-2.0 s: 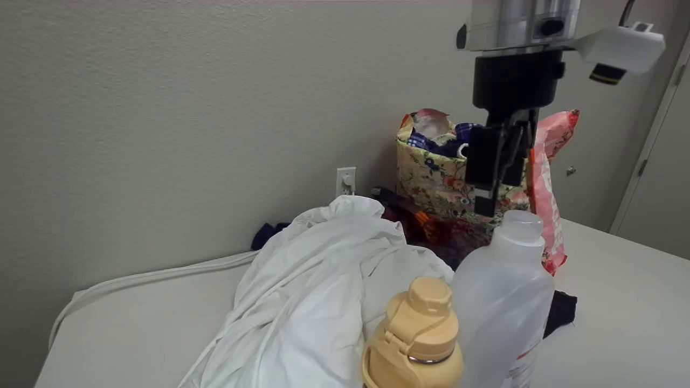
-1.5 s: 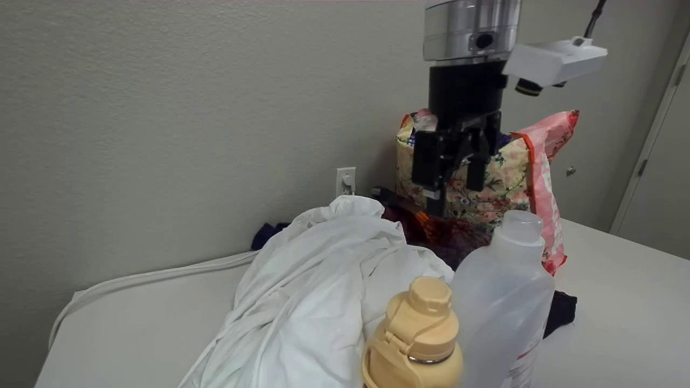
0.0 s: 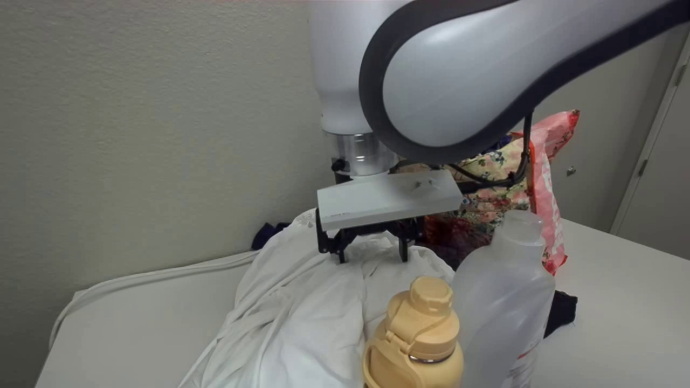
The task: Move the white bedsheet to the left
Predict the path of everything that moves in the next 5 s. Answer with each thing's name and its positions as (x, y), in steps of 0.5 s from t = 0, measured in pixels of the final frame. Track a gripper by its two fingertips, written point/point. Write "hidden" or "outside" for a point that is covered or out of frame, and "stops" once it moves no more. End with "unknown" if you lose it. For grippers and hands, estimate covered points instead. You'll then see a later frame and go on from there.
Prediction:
white bedsheet: (321, 307) (322, 308) (322, 308) (318, 292) (265, 247) (171, 226) (176, 255) (181, 284) (183, 293) (184, 294) (214, 310)
gripper: (401, 257)/(346, 266) (394, 283)/(369, 287) (381, 282)/(377, 282) (332, 186)/(328, 186) (245, 59)/(240, 57) (128, 6)/(122, 3) (90, 80)/(84, 78) (98, 145)/(92, 144) (102, 144)/(96, 143) (103, 149)/(98, 148) (135, 155)/(106, 148)

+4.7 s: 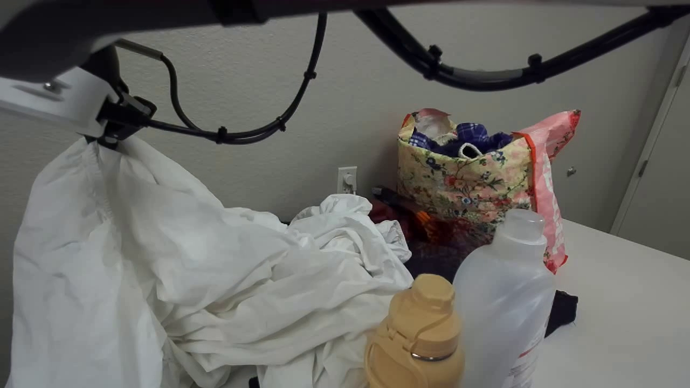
white bedsheet: (185, 294) (235, 321) stops
gripper: (110, 150)/(103, 148) (159, 158)/(112, 148) (221, 147)/(163, 134) (288, 139)/(243, 130) (341, 183)/(301, 178) (387, 221)/(343, 218) (395, 278)/(349, 270) (396, 292)/(360, 286) (385, 292)/(377, 291) (375, 293)/(372, 292) (349, 260)/(347, 259)

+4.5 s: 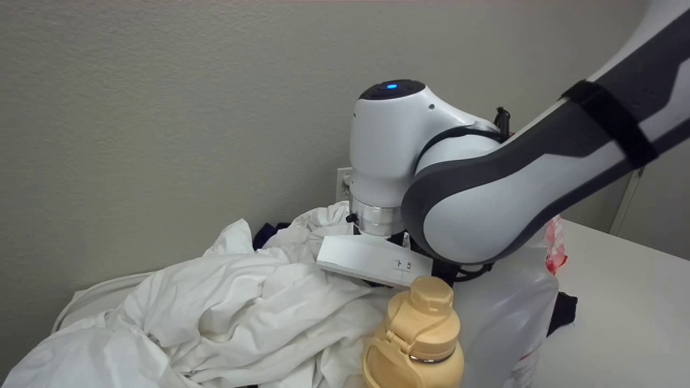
gripper: (376, 293)/(373, 292) (353, 267)/(350, 266) (301, 153)/(299, 152) (184, 88)/(180, 86) (104, 139)/(98, 137) (202, 139)/(192, 136) (312, 155)/(278, 149) (364, 188)/(322, 184) (371, 242)/(326, 237) (369, 271)/(342, 268) (352, 279)/(350, 278)

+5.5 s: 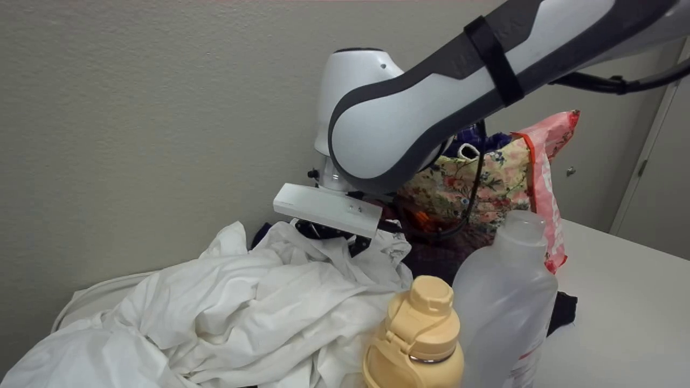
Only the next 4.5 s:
white bedsheet: (237, 321) (232, 301) (212, 284) (195, 295) (181, 319) (188, 321) (193, 320) (197, 319) stops
gripper: (332, 271)/(329, 270) (273, 172)/(269, 170) (169, 142)/(164, 141) (18, 256)/(8, 255) (46, 347)/(31, 348) (145, 311)/(68, 315) (205, 251)/(116, 246) (281, 201)/(220, 192) (340, 187)/(287, 181) (393, 190)/(340, 188)

